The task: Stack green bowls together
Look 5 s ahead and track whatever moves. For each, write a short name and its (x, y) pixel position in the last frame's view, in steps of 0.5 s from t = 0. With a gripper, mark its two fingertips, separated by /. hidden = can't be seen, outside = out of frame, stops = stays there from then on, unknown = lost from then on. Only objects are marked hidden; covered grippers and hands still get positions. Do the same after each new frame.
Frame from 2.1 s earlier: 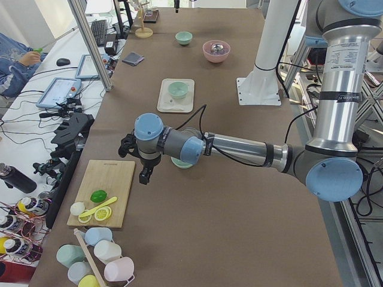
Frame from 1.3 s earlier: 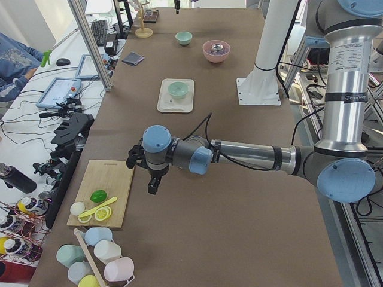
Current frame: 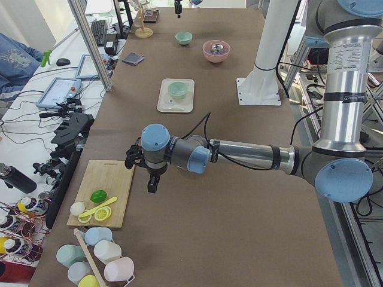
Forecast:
green bowl: (184, 159) (184, 159) (184, 159) (184, 159) (184, 159) (184, 159) (184, 156) (184, 153) (179, 118) (178, 105) (178, 94)
green bowl: (184, 38) (184, 38) (184, 38) (183, 38) (177, 38) (171, 38) (173, 48) (175, 59) (176, 75) (177, 80) (177, 85)
robot's left gripper: (154, 189)/(160, 169) (155, 181)/(161, 163) (155, 178)/(160, 160) (155, 178)/(160, 160) (163, 174)/(168, 157) (174, 172)/(179, 158) (180, 171)/(183, 162) (181, 160)/(181, 160) (173, 127)/(174, 127) (173, 109)/(173, 109) (172, 101)/(172, 100)
robot's right gripper: (179, 20)/(176, 15) (181, 27)/(179, 23) (183, 36)/(181, 32) (182, 38)/(182, 37) (175, 33)/(175, 33) (172, 35)/(172, 35) (175, 47)/(175, 46) (179, 57)/(179, 57) (179, 73)/(180, 73) (181, 80)/(181, 79) (181, 81)/(182, 81)

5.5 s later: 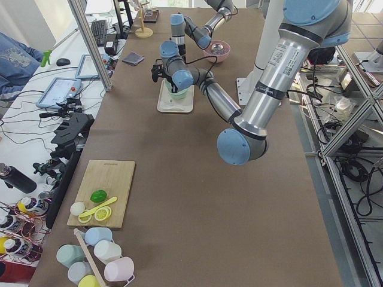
robot's left gripper: (177, 92)/(177, 91) (182, 88)/(182, 87) (183, 87)/(183, 87) (180, 90)/(180, 89) (169, 93)/(170, 81) (159, 109)/(161, 95) (155, 142)/(163, 127) (166, 177)/(174, 160) (181, 200)/(187, 181) (182, 207)/(189, 187) (182, 205)/(189, 186)
robot's right gripper: (180, 76)/(183, 73) (172, 56)/(177, 53) (170, 48)/(174, 46) (170, 47)/(173, 45) (170, 46)/(173, 44) (169, 39)/(171, 36) (174, 25)/(174, 22) (181, 18)/(179, 14) (179, 15)/(177, 11) stops

